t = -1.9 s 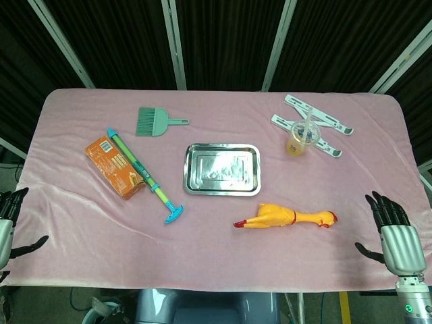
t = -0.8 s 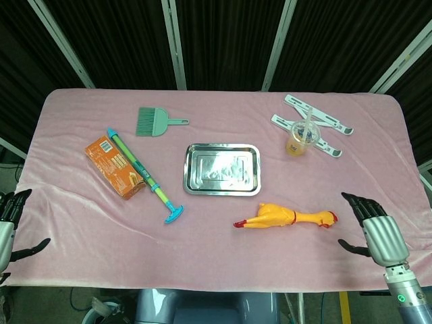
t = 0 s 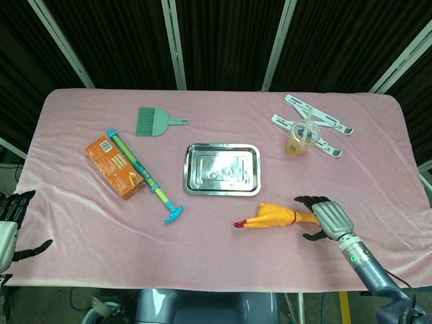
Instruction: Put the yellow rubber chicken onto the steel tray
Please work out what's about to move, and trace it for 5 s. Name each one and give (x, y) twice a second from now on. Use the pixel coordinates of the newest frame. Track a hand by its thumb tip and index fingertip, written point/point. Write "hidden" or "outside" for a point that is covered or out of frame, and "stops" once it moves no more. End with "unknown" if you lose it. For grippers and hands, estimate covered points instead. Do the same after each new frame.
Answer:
yellow rubber chicken: (284, 217) (284, 217) (284, 217) (281, 217) (275, 218) (263, 215) (245, 214) (235, 214) (232, 212) (232, 211) (235, 210)
left hand: (53, 240)/(35, 191) (53, 240)/(35, 192) (50, 242)/(33, 194) (51, 242)/(34, 193) (89, 238)/(83, 193) (131, 229)/(131, 182) (170, 223)/(176, 174) (198, 227)/(207, 179) (213, 229)/(222, 186) (212, 219)/(219, 189) (215, 214)/(219, 190)
right hand: (303, 235)/(294, 199) (305, 227)/(300, 204) (301, 224)/(303, 212) (299, 224)/(303, 216) (291, 227)/(297, 219) (279, 227)/(286, 219) (263, 227)/(271, 220) (252, 227)/(260, 219) (248, 225)/(256, 217) (249, 223)/(257, 216) (251, 222)/(259, 215)

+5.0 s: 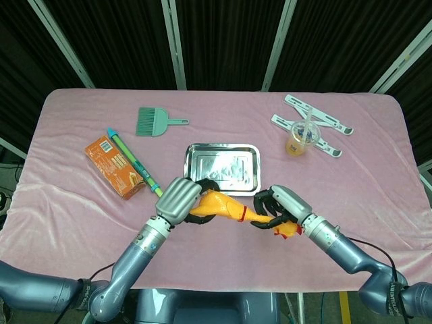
yellow rubber chicken: (235, 210) (238, 205) (238, 205) (239, 206) (238, 207) (239, 208) (237, 210) (237, 209) (241, 206) (245, 204) (248, 185)
left hand: (215, 214)/(219, 190) (211, 215)/(215, 174) (211, 219)/(215, 177) (214, 212)/(217, 184) (214, 211)/(218, 186) (214, 214)/(217, 175) (218, 219)/(223, 175) (218, 215)/(221, 187) (215, 212)/(218, 173) (206, 213)/(208, 160) (177, 211)/(173, 153)
right hand: (251, 222)/(259, 215) (254, 219)/(262, 212) (254, 218)/(262, 211) (254, 220)/(262, 212) (254, 221)/(262, 214) (254, 222)/(262, 214) (252, 223)/(260, 215) (252, 223)/(260, 215) (256, 222)/(264, 214) (260, 219)/(269, 211) (263, 199)/(272, 192)

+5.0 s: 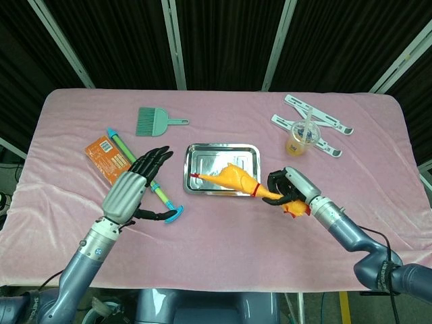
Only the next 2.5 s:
yellow rubber chicken: (248, 185) (234, 171) (229, 170) (233, 176) (235, 179) (234, 180)
left hand: (177, 211)/(173, 153) (161, 211)/(155, 155) (159, 210)/(153, 155) (157, 208)/(149, 154) (148, 204)/(138, 150) (137, 199)/(125, 146)
right hand: (263, 199)/(272, 192) (246, 184)/(255, 177) (242, 182)/(251, 176) (243, 185)/(247, 164) (249, 183)/(250, 151) (257, 178)/(257, 142)

